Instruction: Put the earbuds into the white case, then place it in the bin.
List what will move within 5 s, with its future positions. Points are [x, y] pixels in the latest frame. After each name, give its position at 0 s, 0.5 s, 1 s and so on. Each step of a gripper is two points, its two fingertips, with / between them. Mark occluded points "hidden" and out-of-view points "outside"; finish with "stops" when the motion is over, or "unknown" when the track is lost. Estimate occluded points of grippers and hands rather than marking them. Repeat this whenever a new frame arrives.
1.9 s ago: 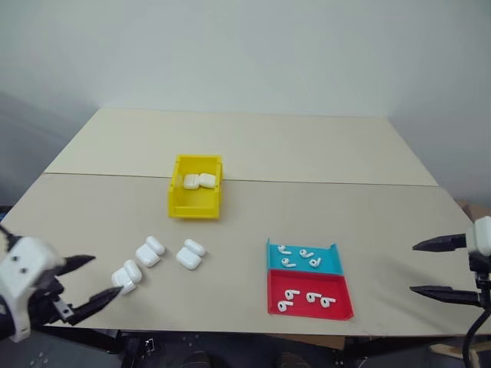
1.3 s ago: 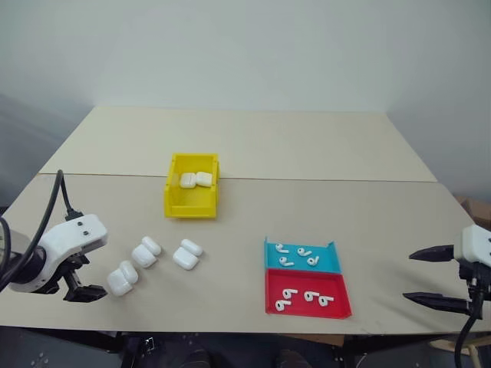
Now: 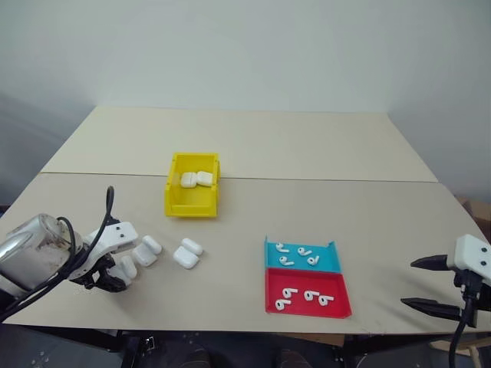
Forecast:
white earbud charging case: [122, 272] [143, 254] [170, 243] [195, 250] [203, 261] [208, 258] [208, 259] [208, 258] [209, 258] stops
left gripper: [112, 263]/[126, 287] [140, 247]/[154, 271] [169, 236]/[187, 259] [189, 239]/[214, 259] [196, 254]/[219, 278] [200, 249]/[223, 271] [201, 250]/[224, 273] [201, 250]/[224, 273] [202, 249]/[225, 271] [201, 248]/[224, 269] [201, 246]/[224, 267]
right gripper: [410, 265]/[400, 300] [400, 247]/[393, 286] [379, 246]/[378, 287] [345, 273]/[354, 315] [331, 282]/[337, 305] [328, 287]/[332, 306] [324, 290]/[328, 306] [323, 292]/[326, 306] stops

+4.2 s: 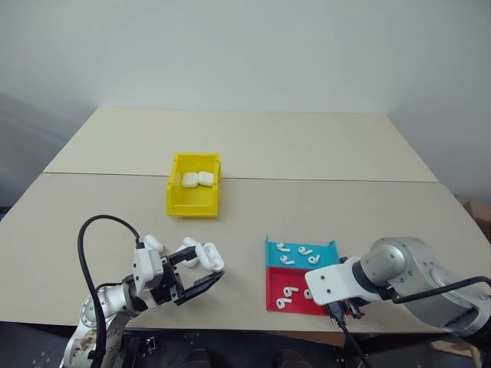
white earbud charging case: [209, 258] [209, 255] [209, 253] [212, 246] [238, 232] [256, 233] [260, 233] [260, 233] [260, 235] [236, 251] [229, 264]
white earbud: hidden hidden hidden [324, 271] [328, 181] [298, 192] [276, 209] [267, 218] [265, 225] [241, 243] [232, 255]
left gripper: [202, 249]/[225, 271] [201, 248]/[224, 268] [201, 246]/[224, 266] [204, 239]/[227, 260] [232, 224]/[257, 253] [252, 221]/[274, 259] [256, 222]/[276, 260] [257, 222]/[275, 259] [256, 223]/[274, 260] [233, 240]/[249, 274] [226, 252]/[241, 284]
right gripper: [322, 295]/[325, 306] [322, 296]/[324, 304] [322, 295]/[324, 303] [323, 280]/[324, 289] [326, 173]/[323, 184] [293, 183]/[294, 197] [270, 201]/[271, 216] [262, 206]/[263, 225] [263, 205]/[263, 230] [302, 192]/[298, 219] [306, 221]/[308, 242]

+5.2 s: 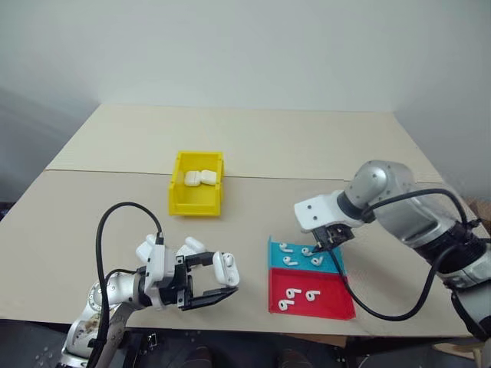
white earbud charging case: [226, 269] [229, 266] [229, 265] [230, 264] [230, 264] [231, 264] [231, 264] [232, 264] [232, 264] [233, 263] [236, 254]
white earbud: [229, 260] [232, 257] [232, 256] [232, 255] [233, 255] [233, 255] [233, 255] [234, 255] [235, 255] [235, 254] [238, 244]
left gripper: [222, 257]/[238, 288] [226, 254]/[242, 285] [226, 253]/[242, 284] [226, 252]/[242, 283] [227, 252]/[243, 283] [227, 252]/[243, 283] [227, 252]/[244, 283] [228, 252]/[245, 283] [229, 252]/[245, 283] [229, 252]/[245, 282] [231, 242]/[249, 272]
right gripper: [308, 232]/[312, 251] [302, 239]/[308, 258] [300, 244]/[305, 260] [300, 245]/[304, 259] [301, 246]/[305, 258] [301, 247]/[305, 258] [302, 248]/[305, 258] [302, 250]/[305, 259] [302, 251]/[305, 259] [302, 251]/[305, 259] [304, 233]/[305, 241]

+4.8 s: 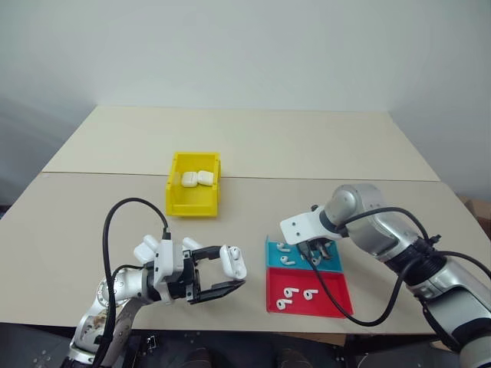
white earbud charging case: [233, 262] [239, 240] [267, 221] [285, 206] [288, 205] [288, 206] [288, 207] [287, 208] [290, 210] [297, 210] [299, 207]
white earbud: [236, 253] [242, 231] [270, 212] [289, 197] [292, 195] [292, 196] [292, 197] [290, 198] [294, 201] hidden hidden
white earbud: [305, 255] hidden [338, 153] [329, 167] [304, 191] [297, 200] [296, 204] [294, 215] [297, 219] [303, 218] hidden
left gripper: [229, 251]/[245, 281] [235, 230]/[253, 259] [263, 211]/[280, 245] [281, 195]/[299, 232] [284, 195]/[303, 230] [284, 196]/[303, 230] [284, 197]/[304, 231] [282, 198]/[302, 231] [287, 200]/[302, 233] [292, 198]/[306, 231] [293, 195]/[307, 226]
right gripper: [302, 251]/[305, 259] [305, 207]/[305, 214] [332, 157]/[328, 166] [328, 159]/[325, 171] [304, 183]/[300, 195] [298, 192]/[293, 203] [296, 197]/[292, 208] [298, 200]/[293, 216] [296, 163]/[295, 169] [279, 185]/[279, 188] [279, 194]/[280, 197]

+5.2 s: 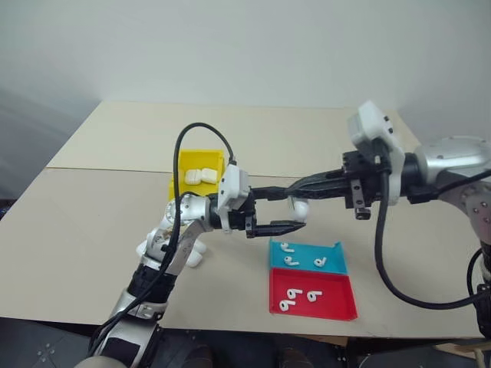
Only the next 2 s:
white earbud charging case: [298, 205] [263, 139] [209, 165] [209, 193] [206, 194]
left gripper: [292, 193]/[306, 224] [255, 133]/[278, 154] [201, 163]/[218, 173] [193, 173]/[218, 182] [192, 186]/[211, 214]
right gripper: [285, 190]/[285, 193] [343, 133]/[344, 136] [329, 179]/[330, 181] [337, 195]/[337, 197] [371, 248]/[371, 251]

